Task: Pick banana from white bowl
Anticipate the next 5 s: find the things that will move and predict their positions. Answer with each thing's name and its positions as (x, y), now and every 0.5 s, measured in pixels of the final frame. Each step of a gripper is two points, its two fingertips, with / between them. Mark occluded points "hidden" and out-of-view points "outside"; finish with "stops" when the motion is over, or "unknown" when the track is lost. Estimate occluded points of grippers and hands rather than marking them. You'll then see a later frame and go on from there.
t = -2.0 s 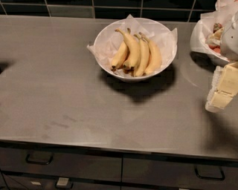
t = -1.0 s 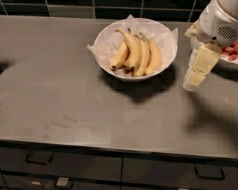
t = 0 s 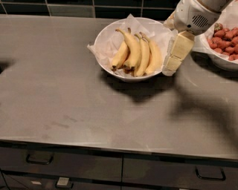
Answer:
robot gripper: (167, 73)/(165, 24) (155, 63)/(150, 17) (148, 60)/(147, 15) (140, 56)/(146, 18) (138, 55)/(144, 20) (135, 53)/(141, 24) (133, 52)/(140, 26) (132, 52)/(139, 26) (132, 52)/(138, 27) stops

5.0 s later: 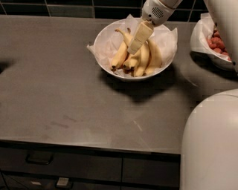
yellow banana: (154, 55) (154, 55) (154, 55) (153, 56) (152, 56) (153, 57) (153, 57) (149, 61) (145, 65) stops
white paper-lined bowl: (135, 49) (135, 49) (135, 49) (135, 49) (135, 49) (135, 49) (135, 49) (135, 51) (135, 53) stops
long-stemmed yellow banana: (132, 48) (132, 48) (132, 48) (131, 48) (129, 49) (129, 49) (129, 48) (125, 48) (122, 48) (121, 51) (121, 53)
dark-tipped yellow banana: (121, 52) (121, 52) (121, 52) (121, 52) (119, 52) (119, 52) (119, 52) (115, 53) (112, 53) (112, 54) (111, 55)
pale yellow banana: (142, 56) (142, 56) (142, 56) (142, 57) (141, 58) (141, 58) (141, 58) (137, 62) (133, 66) (132, 66) (131, 67)
robot gripper: (131, 52)/(137, 29) (131, 51)/(137, 27) (132, 51)/(138, 25) (132, 55)/(138, 28) (131, 65)/(138, 37) (131, 66)/(138, 38) (131, 67)/(138, 39) (135, 59)/(139, 42) (138, 51)/(139, 44) stops

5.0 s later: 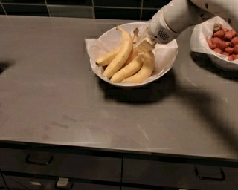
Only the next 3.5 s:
yellow banana: (144, 67) (144, 65) (143, 64) (144, 62) (147, 58) (147, 51) (151, 37) (157, 39)
robot gripper: (138, 50)/(139, 45) (138, 47)/(139, 42) (137, 45)/(138, 39) (139, 42)/(139, 37) (142, 36)/(142, 30) (144, 26)/(143, 20) (149, 6)/(147, 1) (160, 4)/(157, 0)

